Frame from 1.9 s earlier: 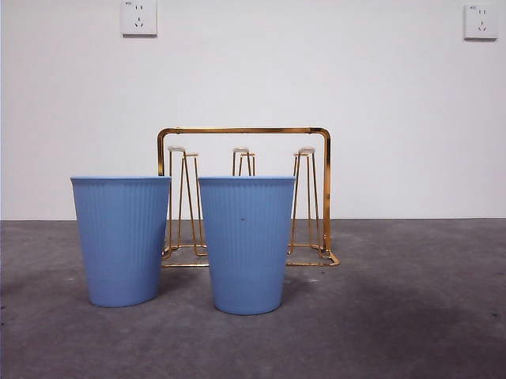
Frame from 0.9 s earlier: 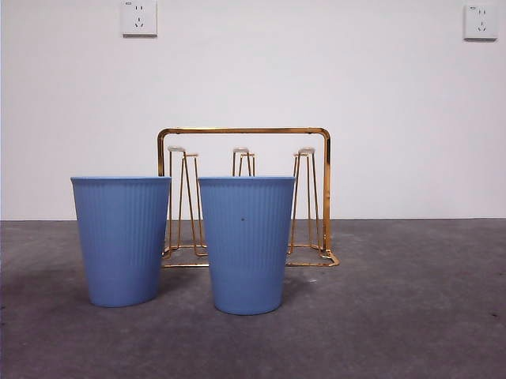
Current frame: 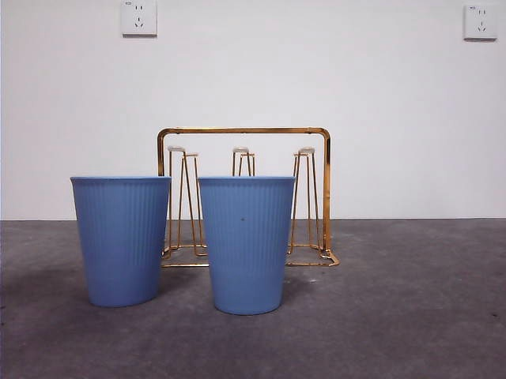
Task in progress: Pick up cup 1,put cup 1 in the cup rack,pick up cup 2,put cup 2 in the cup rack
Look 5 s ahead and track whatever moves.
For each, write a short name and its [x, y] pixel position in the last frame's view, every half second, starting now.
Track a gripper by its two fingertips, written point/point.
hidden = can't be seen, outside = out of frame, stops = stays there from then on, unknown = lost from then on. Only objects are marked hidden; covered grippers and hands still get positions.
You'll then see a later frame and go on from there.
blue ribbed plastic cup: [247, 241] [247, 241] [247, 241] [260, 227] [270, 98] hidden hidden hidden hidden hidden hidden
right gripper: outside [328, 19]/[395, 81] [261, 182]/[324, 200] [297, 207]/[304, 209] [311, 85]/[319, 89] outside outside outside outside outside outside

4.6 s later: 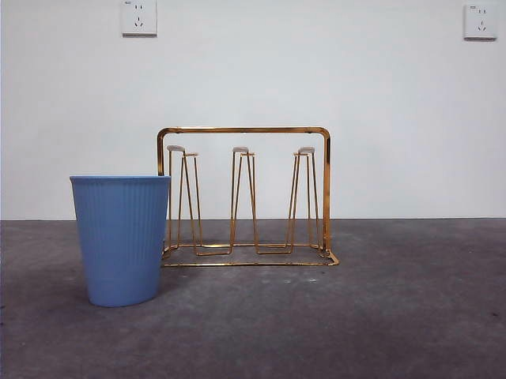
blue ribbed plastic cup: hidden hidden hidden hidden hidden [325, 23] [312, 49] [315, 81] [314, 93] [312, 118] [310, 142]
left gripper: outside outside outside outside outside outside [282, 51]/[344, 45] [286, 87]/[345, 81] [285, 99]/[342, 93] [284, 123]/[340, 117] [283, 146]/[338, 142]

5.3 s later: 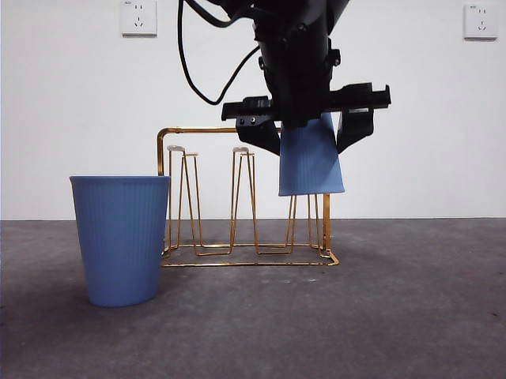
blue ribbed plastic cup: [310, 153] [308, 160] [305, 182] [305, 191] stops
left gripper: [282, 156]/[337, 154] [281, 163]/[335, 161] [279, 184]/[333, 184] [278, 194]/[332, 194] [279, 201]/[338, 200] [279, 214]/[350, 213] [275, 240]/[355, 242] [290, 241]/[380, 242] outside outside outside

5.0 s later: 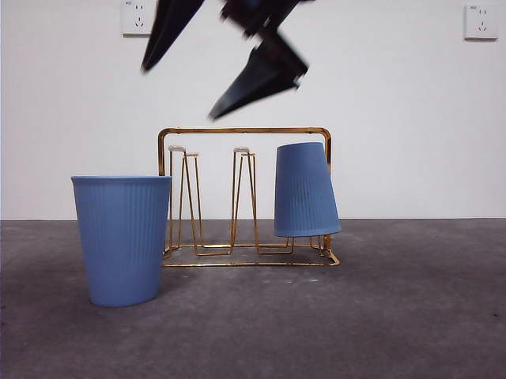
blue ribbed plastic cup: [122, 237] [122, 237] [122, 237] [126, 236] [109, 225] [107, 142] hidden hidden hidden hidden hidden
right gripper: [143, 72]/[210, 119] [131, 146]/[201, 173] [131, 176]/[197, 197] [151, 196]/[178, 211] [156, 196]/[164, 201] [156, 122]/[164, 128] outside outside outside outside outside

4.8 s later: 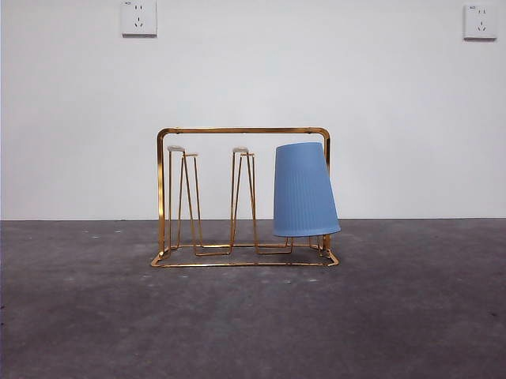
blue ribbed plastic cup: hidden hidden hidden hidden hidden hidden [149, 17] [163, 52] [167, 74] [169, 111] [177, 149]
left gripper: outside outside outside outside outside outside [120, 12]/[191, 13] [137, 55]/[203, 56] [141, 81]/[202, 78] [145, 115]/[206, 118] [154, 153]/[213, 157]

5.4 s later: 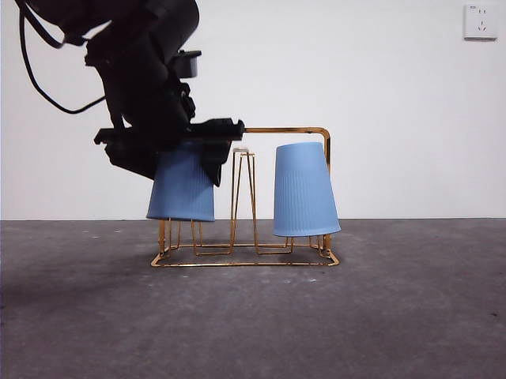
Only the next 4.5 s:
blue ribbed plastic cup: [183, 178] [182, 190] [181, 190] [179, 191] stops
left gripper: [161, 182]/[218, 187] [162, 194]/[218, 199] [156, 203]/[216, 208] [136, 231]/[206, 235] [117, 172]/[193, 154] outside outside outside outside outside

